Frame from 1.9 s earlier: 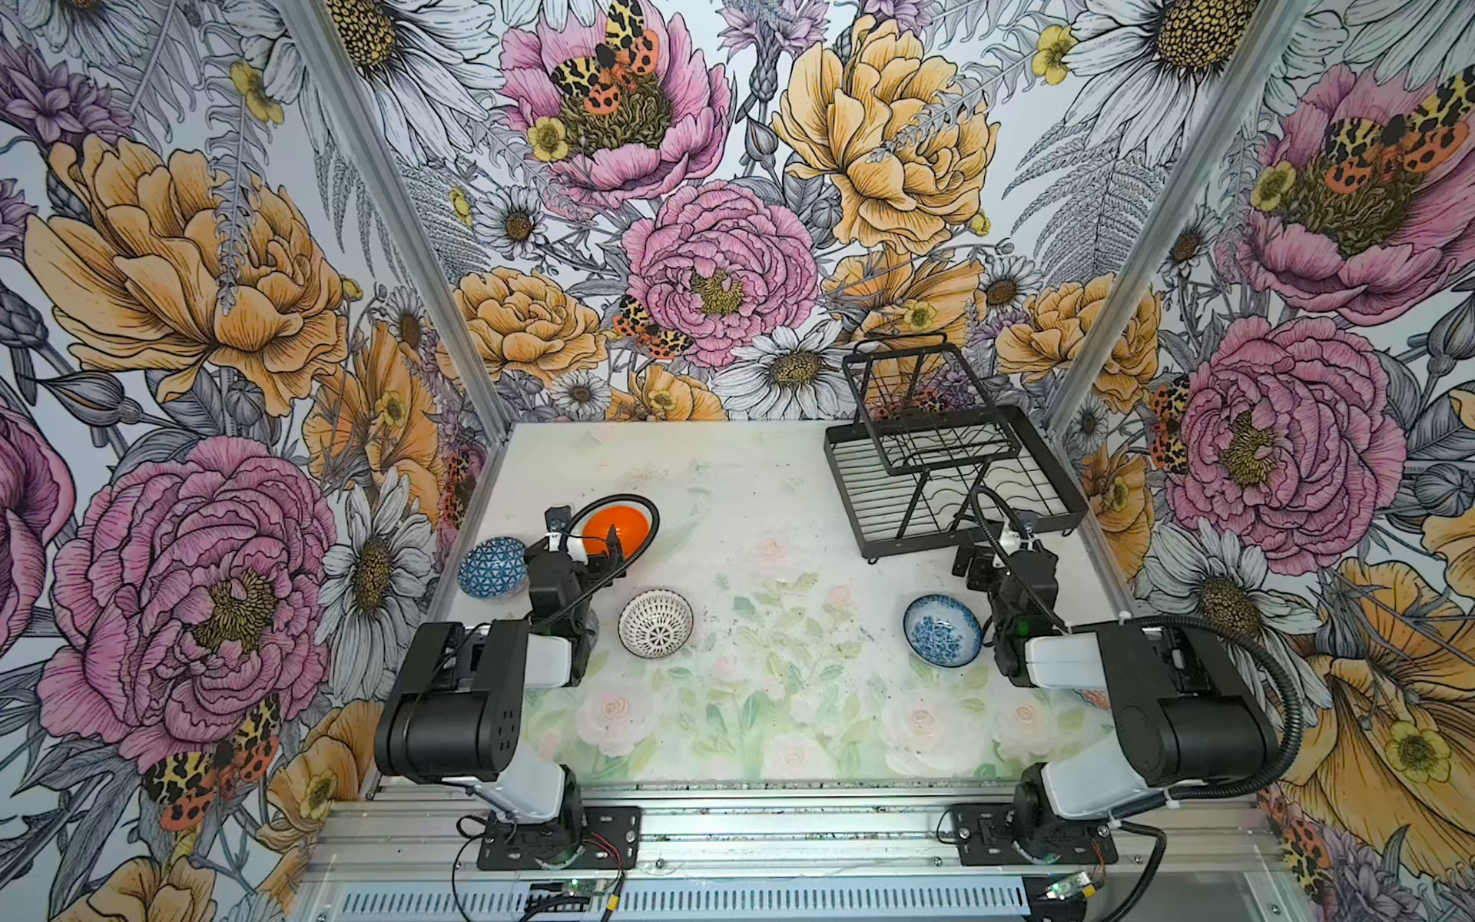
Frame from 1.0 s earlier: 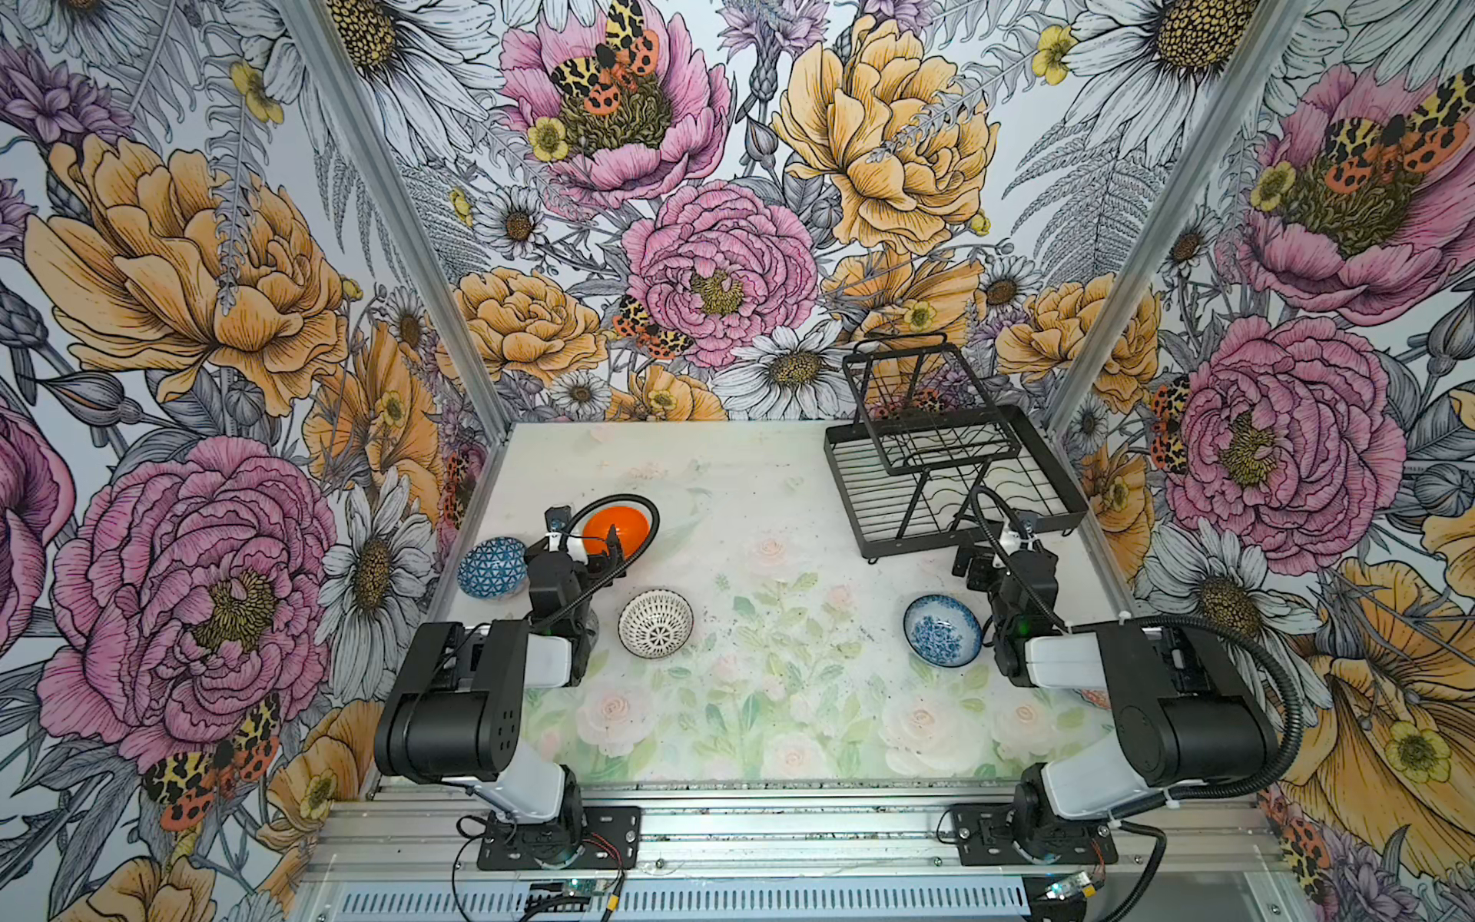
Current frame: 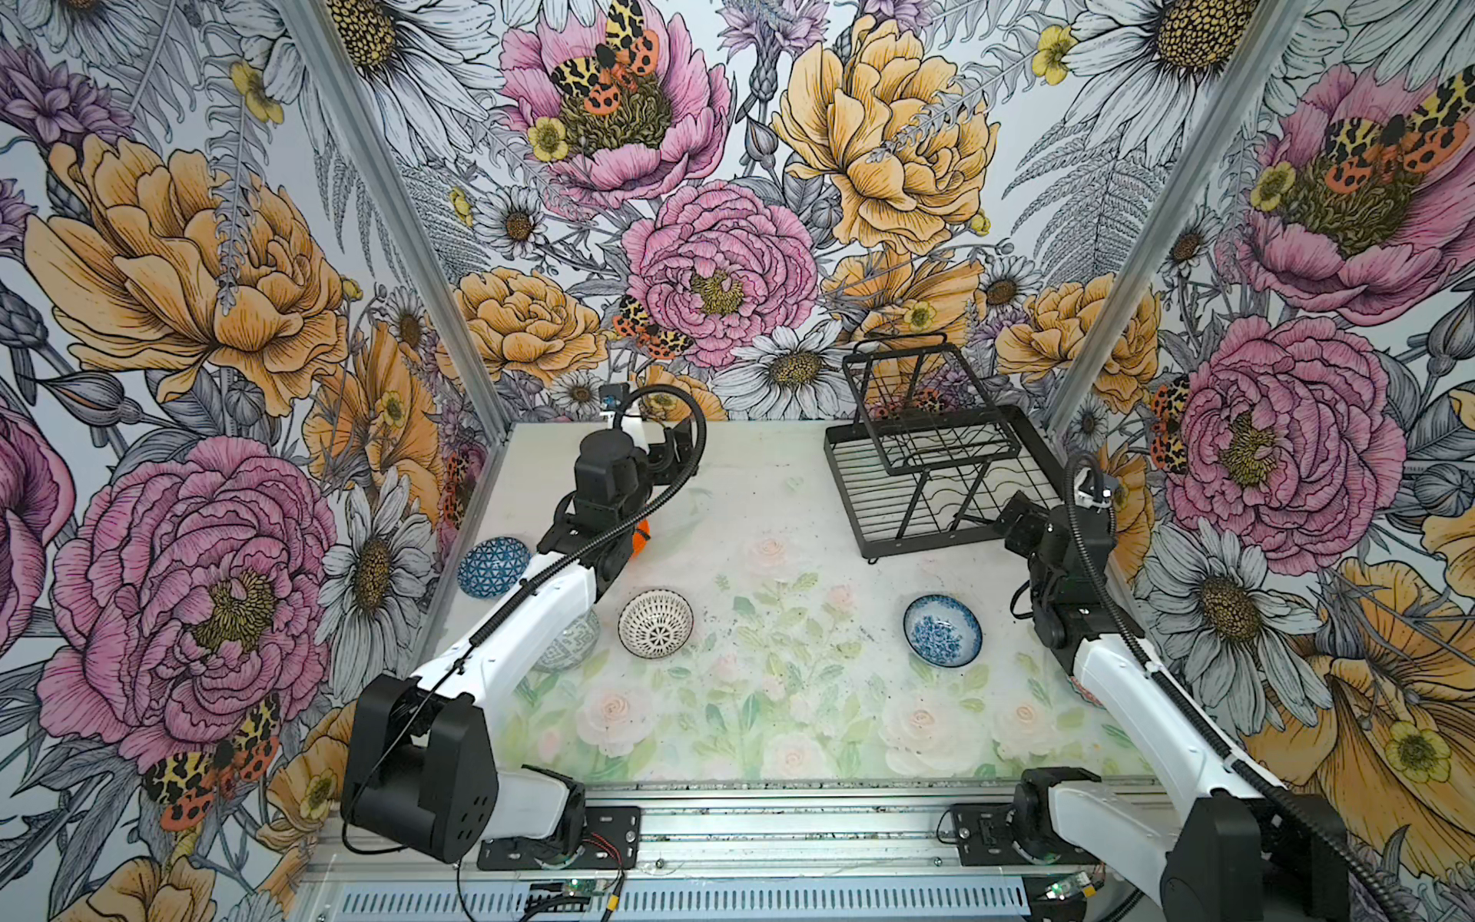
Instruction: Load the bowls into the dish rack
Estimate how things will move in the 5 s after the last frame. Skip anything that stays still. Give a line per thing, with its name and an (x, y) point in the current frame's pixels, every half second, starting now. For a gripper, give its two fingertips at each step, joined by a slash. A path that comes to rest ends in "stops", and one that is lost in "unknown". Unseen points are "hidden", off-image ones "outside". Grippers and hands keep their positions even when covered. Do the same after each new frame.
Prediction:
black wire dish rack: (945, 459) (945, 459) (945, 459) (943, 459) (926, 455) (902, 457) (893, 460) (890, 461) (890, 461) (888, 461) (874, 462)
left gripper: (694, 454)/(685, 422) (765, 452)/(761, 420) (772, 447)/(767, 417) (777, 452)/(772, 422) (737, 427)/(731, 396) (788, 422)/(776, 393) (785, 425)/(762, 400) (793, 415)/(768, 388) (804, 415)/(785, 389) (803, 418)/(790, 400) (786, 416)/(778, 403)
right gripper: (1000, 526)/(1019, 496) (975, 542)/(993, 512) (952, 528)/(966, 498) (950, 512)/(954, 482) (929, 516)/(936, 488) (893, 528)/(897, 498) (886, 543)/(888, 511) (897, 554)/(899, 520) (920, 559)/(923, 526) stops

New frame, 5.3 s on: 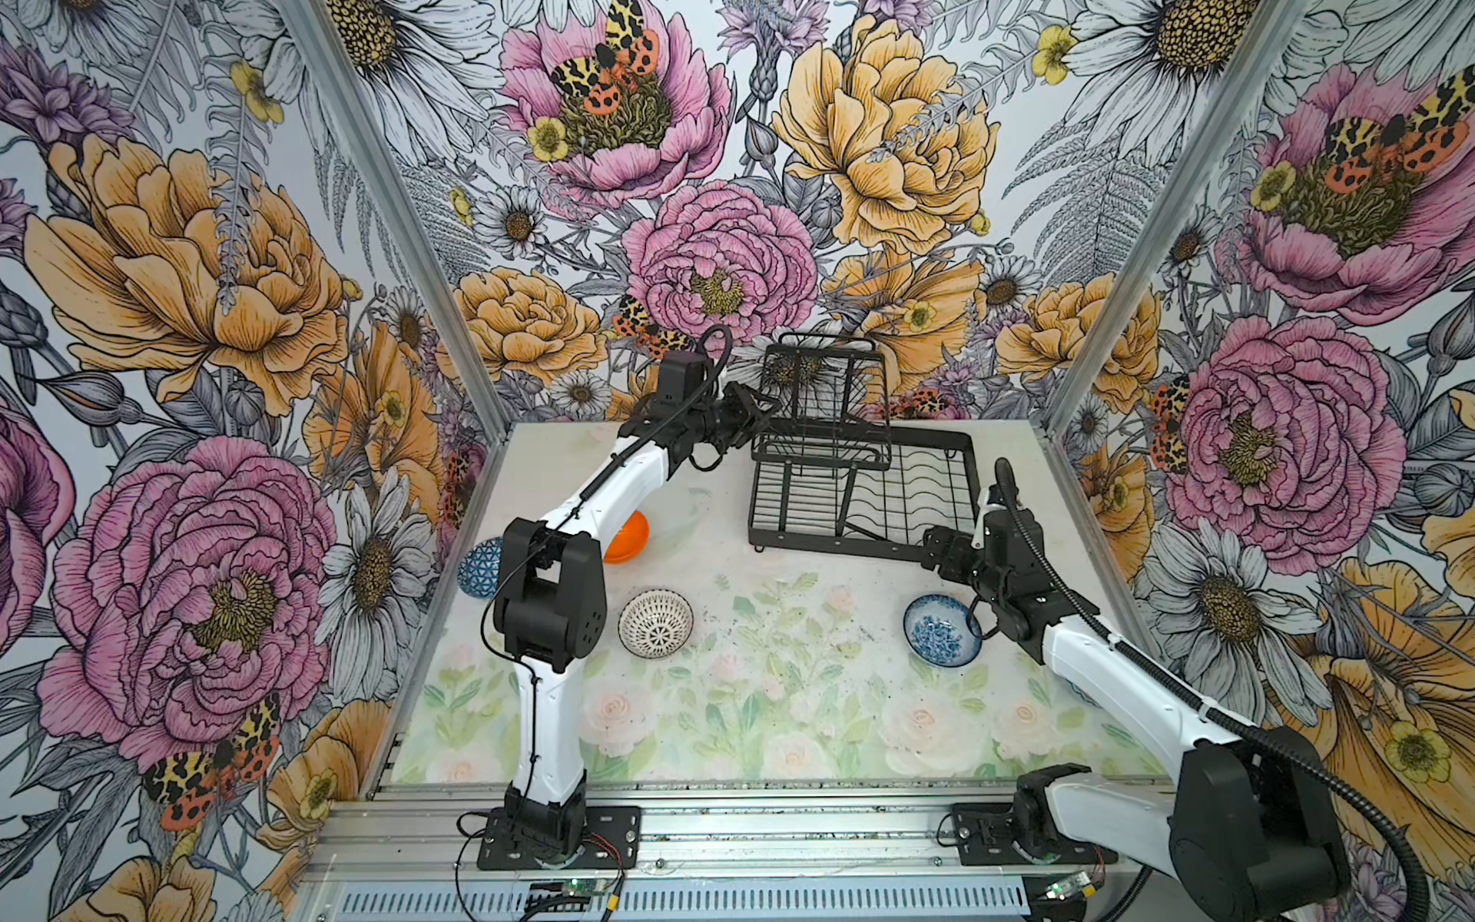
black wire dish rack: (855, 463) (796, 461) (767, 459) stops
left gripper: (765, 415)/(758, 403) (710, 411)/(703, 402) (680, 408)/(673, 399) (672, 398)/(659, 380) (651, 409)/(628, 379) (625, 475)/(603, 444) (602, 531)/(582, 499) (610, 544)/(593, 513) (609, 542)/(595, 512) (603, 537)/(593, 514) (598, 529)/(593, 515)
right gripper: (924, 560)/(929, 530) (918, 548)/(926, 517) (909, 542)/(918, 510) (899, 532)/(908, 500) (888, 521)/(896, 489) (879, 522)/(884, 489) (854, 535)/(855, 499) (786, 567)/(782, 529) (763, 577)/(758, 536) (776, 573)/(772, 531) (795, 562)/(794, 521)

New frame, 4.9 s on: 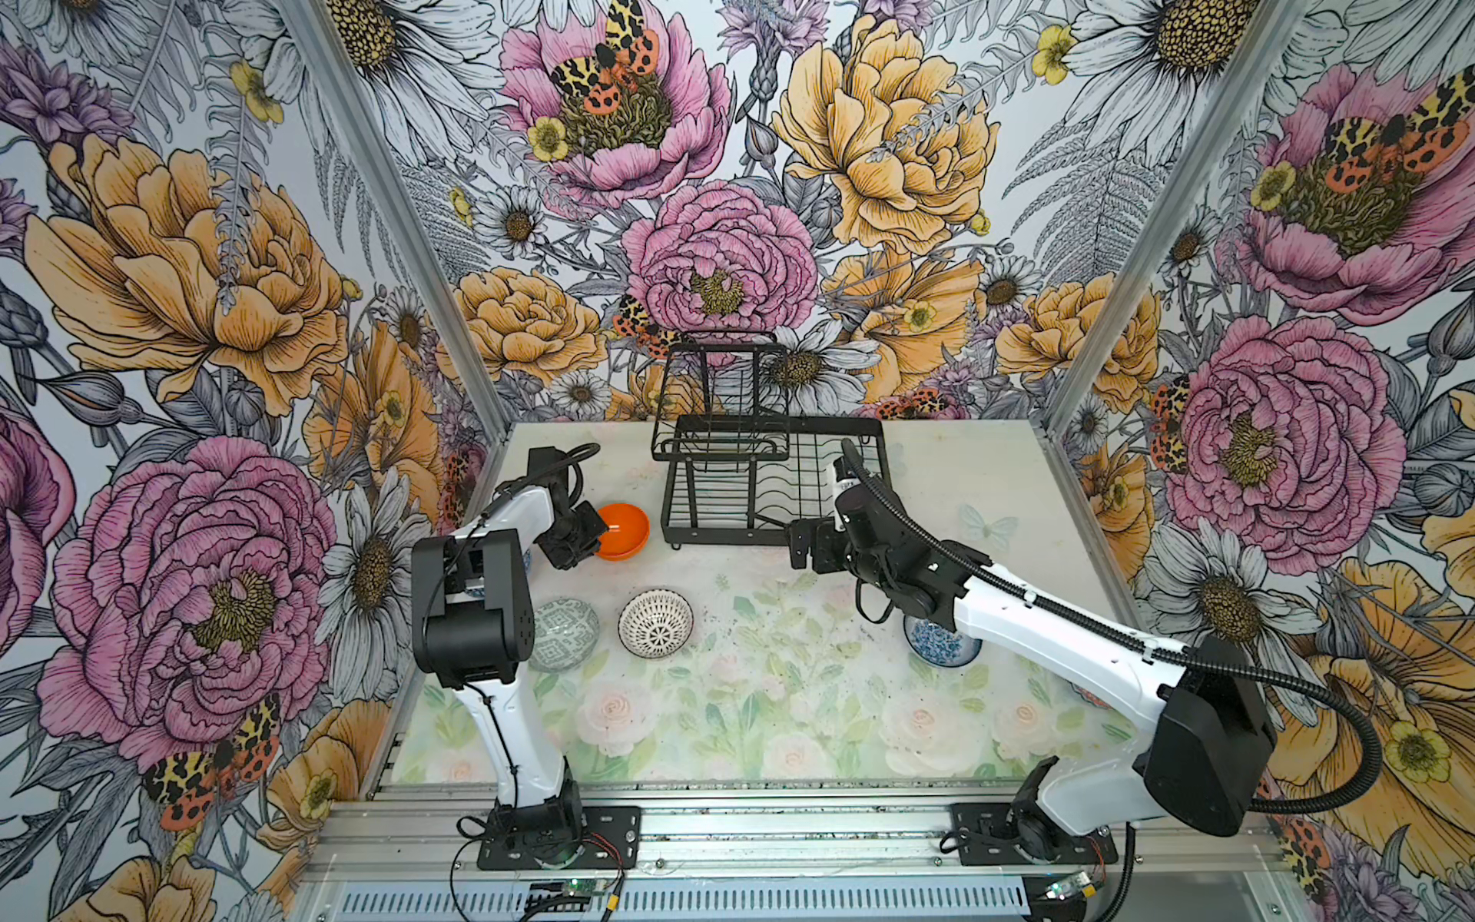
plain orange bowl: (615, 530) (598, 484) (645, 425) (707, 362) (750, 324) (764, 320) (778, 317) (793, 312) (809, 306) (825, 300) (848, 346)
left gripper: (602, 537)/(597, 523) (584, 499)/(578, 483) (628, 447)/(622, 431) (688, 392)/(681, 376) (730, 359)/(723, 343) (747, 358)/(739, 343) (763, 358)/(754, 343) (770, 361)/(758, 345) (770, 367)/(755, 346) (770, 373)/(751, 348) (740, 382)/(725, 355)
right gripper: (793, 565)/(790, 523) (804, 553)/(806, 512) (814, 470)/(811, 429) (822, 369)/(814, 330) (824, 308)/(814, 270) (815, 305)/(808, 270) (806, 303)/(802, 270) (810, 301)/(809, 270) (825, 299)/(824, 271) (839, 297)/(839, 272) (857, 345)/(854, 323)

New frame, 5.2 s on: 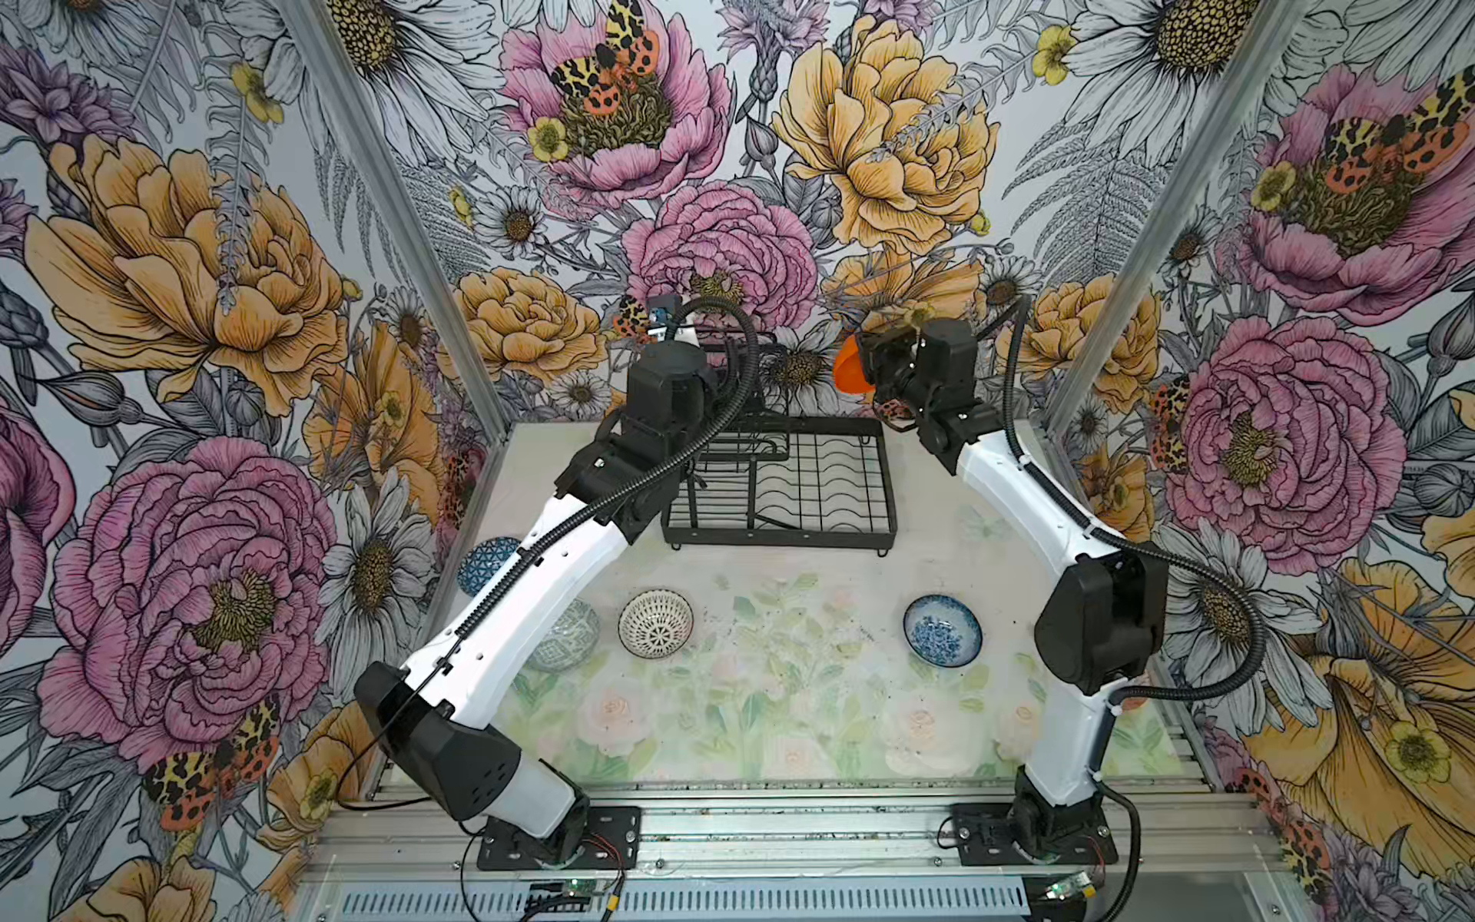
plain orange bowl: (857, 364) (837, 382) (816, 400) (798, 416) (789, 420) (779, 425) stops
left gripper: (728, 385)/(714, 357) (733, 402)/(720, 376) (738, 420)/(726, 395) (742, 435)/(731, 412) (742, 443)/(733, 419) (742, 450)/(736, 426) (741, 456)/(737, 431) (737, 455)/(733, 430) stops
right gripper: (864, 364)/(860, 343) (844, 385)/(839, 366) (823, 405)/(818, 388) (805, 423)/(800, 407) (796, 428)/(792, 411) (786, 434)/(783, 416) stops

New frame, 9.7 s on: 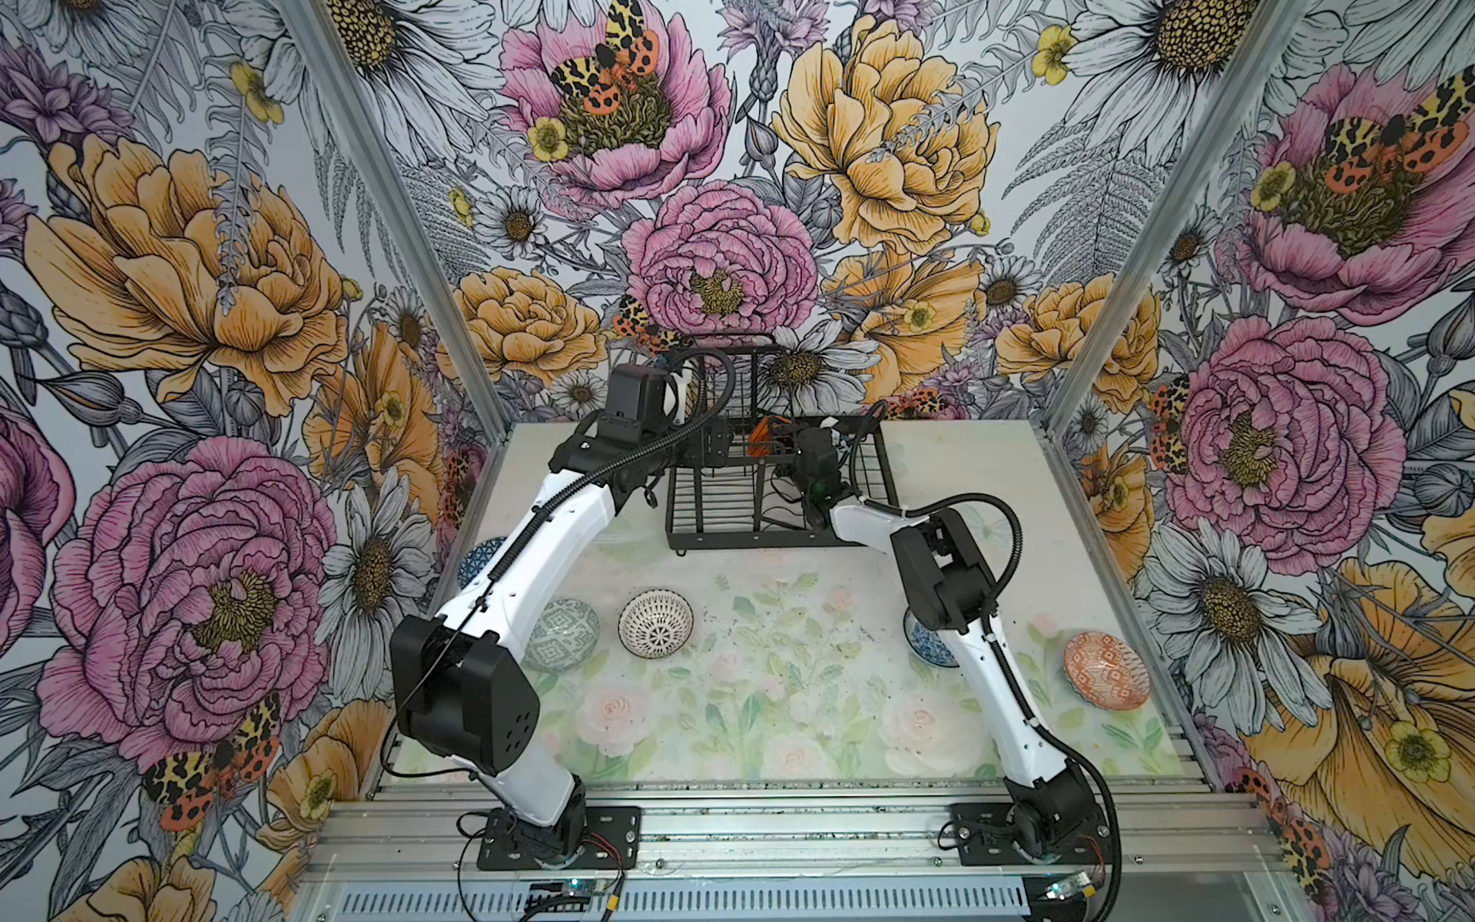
left gripper: (731, 452)/(728, 436) (731, 452)/(728, 436) (737, 454)/(735, 436) (737, 454)/(735, 436) (737, 454)/(735, 436) (737, 454)/(735, 436) (726, 456)/(724, 430) (676, 471)/(664, 438) (653, 525)/(631, 490) (661, 586)/(639, 552) (666, 611)/(645, 576)
right gripper: (770, 449)/(772, 431) (770, 449)/(772, 431) (772, 454)/(774, 429) (778, 457)/(779, 427) (785, 458)/(784, 424) (793, 457)/(789, 418) (806, 451)/(798, 412) (822, 440)/(814, 405) (840, 456)/(840, 426) (830, 506)/(833, 476) (818, 532)/(821, 502)

